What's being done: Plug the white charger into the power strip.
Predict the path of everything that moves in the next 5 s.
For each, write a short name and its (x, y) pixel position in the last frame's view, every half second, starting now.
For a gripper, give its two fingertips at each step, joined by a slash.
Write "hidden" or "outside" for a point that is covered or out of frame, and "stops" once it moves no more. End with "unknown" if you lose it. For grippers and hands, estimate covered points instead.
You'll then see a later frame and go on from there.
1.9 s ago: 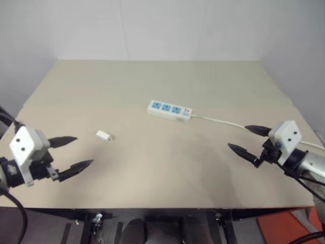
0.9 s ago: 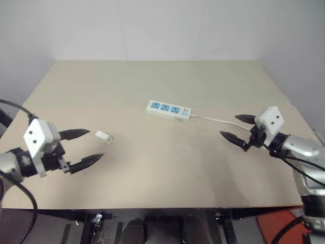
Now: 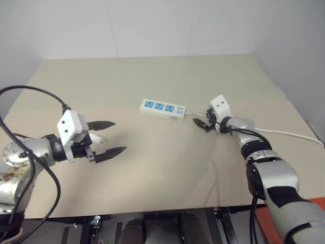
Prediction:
white power strip with blue sockets: (162, 109) (159, 110) (164, 123) (168, 135) (168, 135) (169, 135) (168, 135) (168, 135) (166, 138) (163, 143) (159, 154)
left gripper: (115, 124)/(127, 147) (114, 126)/(126, 149) (115, 127)/(126, 150) (116, 128)/(126, 151) (119, 127)/(128, 150) (122, 126)/(130, 150) (124, 126)/(132, 150) (125, 126)/(133, 150) (123, 126)/(130, 150) (119, 126)/(126, 150) (106, 123)/(107, 147)
right gripper: (207, 111)/(192, 119) (196, 118)/(194, 119) (200, 137)/(199, 138) (204, 156)/(203, 157) (202, 143)/(196, 149) (199, 128)/(186, 139) (190, 133)/(175, 145) (185, 137)/(170, 149) (181, 138)/(169, 151) (179, 141)/(169, 155) (175, 146)/(169, 165)

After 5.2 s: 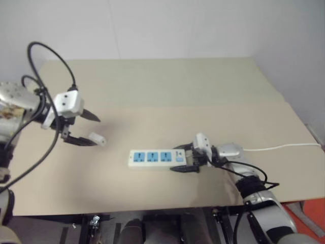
white power strip with blue sockets: (157, 159) (157, 159) (157, 160) (156, 159) (156, 159) (156, 159) (155, 159) (152, 156) (150, 153) stops
white charger: (97, 139) (98, 139) (98, 139) (98, 139) (98, 140) (100, 138) (107, 132) (132, 120) (147, 124) (149, 133) (158, 141)
left gripper: (101, 121)/(98, 145) (101, 119)/(88, 138) (104, 125)/(89, 144) (106, 131)/(93, 150) (105, 134)/(96, 149) (105, 136)/(100, 146) (113, 131)/(108, 141) (139, 117)/(138, 125) (152, 115)/(155, 125) (153, 125)/(157, 133) (162, 133)/(165, 143)
right gripper: (173, 148)/(169, 169) (172, 149)/(169, 169) (172, 149)/(169, 170) (172, 149)/(169, 170) (172, 150)/(168, 170) (172, 150)/(168, 170) (171, 150)/(167, 170) (169, 148)/(164, 167) (167, 145)/(161, 164) stops

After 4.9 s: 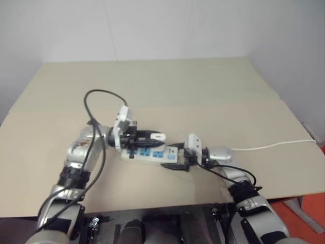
white charger: (158, 141) (158, 141) (157, 140) (157, 139) (158, 142) (161, 148) (161, 152) (160, 154) stops
left gripper: (162, 133)/(165, 143) (162, 134)/(165, 144) (162, 132)/(165, 142) (161, 130)/(164, 141) (162, 134)/(166, 144) (165, 141)/(167, 151) (166, 146)/(168, 155) (165, 147)/(167, 157) stops
right gripper: (166, 145)/(160, 164) (166, 147)/(160, 167) (167, 148)/(162, 168) stops

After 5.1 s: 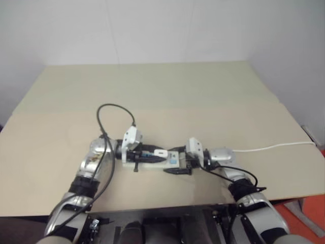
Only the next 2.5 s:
left gripper: (165, 149)/(167, 159) (162, 151)/(165, 162) (155, 151)/(155, 171) (146, 139)/(147, 162) (114, 139)/(117, 163) (81, 150)/(85, 175)
right gripper: (167, 150)/(163, 170) (166, 151)/(161, 171) (168, 151)/(164, 171) (177, 150)/(175, 170) (204, 144)/(202, 166) (234, 138)/(230, 161)

